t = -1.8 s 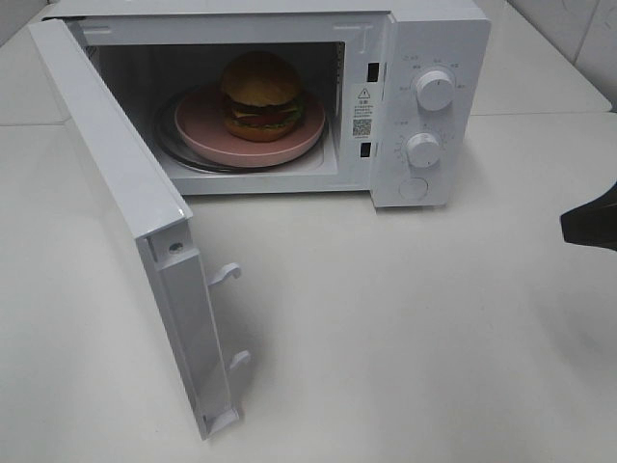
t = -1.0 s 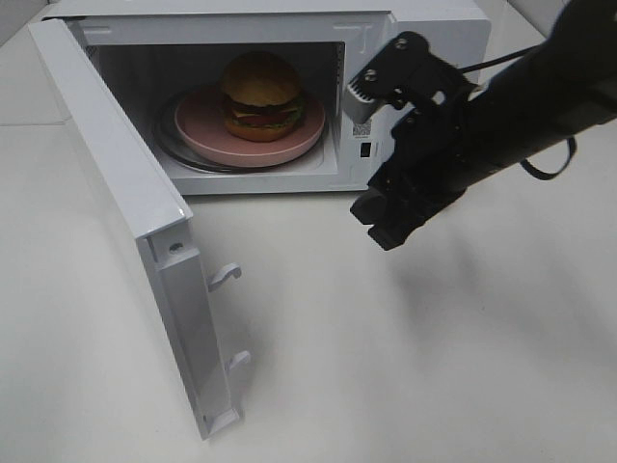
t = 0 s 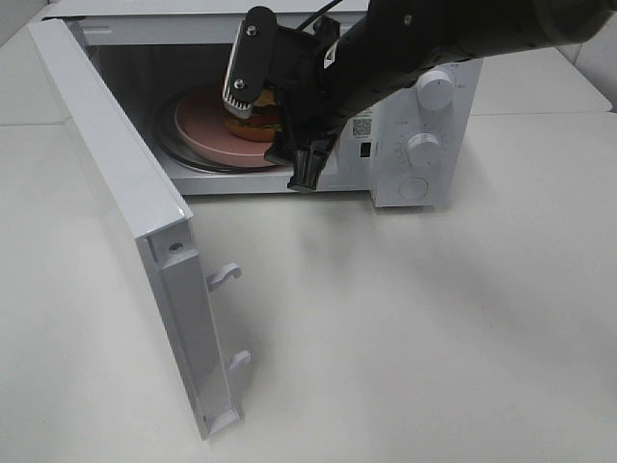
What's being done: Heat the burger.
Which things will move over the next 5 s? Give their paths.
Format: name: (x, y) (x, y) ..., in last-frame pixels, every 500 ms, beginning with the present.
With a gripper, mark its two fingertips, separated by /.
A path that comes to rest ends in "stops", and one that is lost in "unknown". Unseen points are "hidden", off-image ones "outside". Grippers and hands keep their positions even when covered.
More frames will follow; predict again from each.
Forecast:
pink plate: (250, 125) (250, 125) (250, 125) (250, 125) (250, 125) (253, 129) (260, 129) (260, 136) (258, 148) (279, 174) (306, 203)
burger: (261, 96) (261, 96) (261, 96) (261, 96) (261, 96) (264, 99) (275, 99) (277, 107) (274, 118) (294, 140) (320, 164)
right gripper: (268, 156)/(283, 118) (237, 160)/(251, 118) (243, 176)/(252, 132) (251, 189)/(258, 147) (267, 183)/(270, 151) (275, 174)/(276, 158) (274, 170)/(275, 159) (271, 175)/(272, 164) (276, 183)/(277, 172) (311, 206)/(312, 194) (354, 233)/(355, 220)

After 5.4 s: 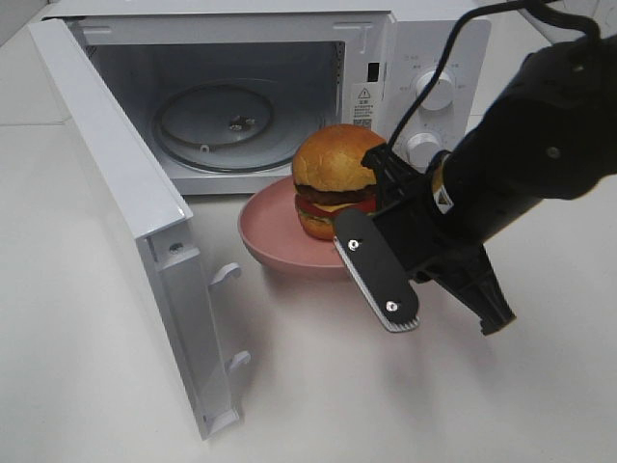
pink plate: (328, 227) (422, 265) (507, 277) (572, 249) (570, 258) (563, 268) stops
burger: (340, 183) (435, 222) (524, 240) (596, 223) (593, 231) (582, 235) stops
right gripper: (388, 254)/(389, 240) (486, 301)/(487, 286) (561, 322)/(563, 306) (596, 301)/(601, 286) (577, 318)/(582, 303) (539, 319)/(560, 286) (561, 302)/(566, 268) (590, 287)/(577, 257) outside outside outside

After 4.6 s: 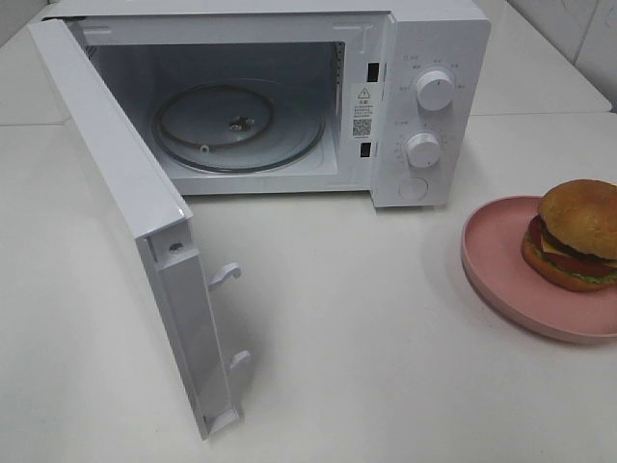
white microwave door: (133, 214) (133, 214) (133, 214) (133, 214) (133, 214) (164, 199) (203, 167) (217, 146) (223, 127) (224, 120) (225, 117)
left gripper: outside outside outside outside outside (135, 175)/(126, 243) (185, 147)/(188, 214) (230, 118)/(243, 174) (271, 90)/(291, 138) (317, 78)/(335, 128) (339, 74)/(361, 121)

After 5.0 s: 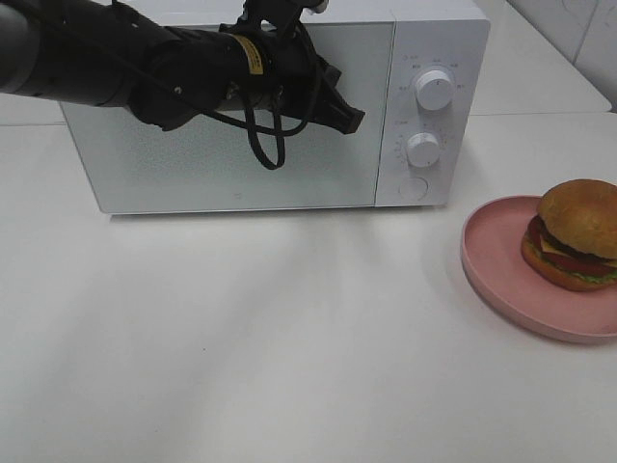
left gripper: (339, 74)/(361, 121) (264, 87)/(297, 122) (131, 166)/(174, 143) (0, 160)/(15, 143) outside outside outside outside outside outside outside

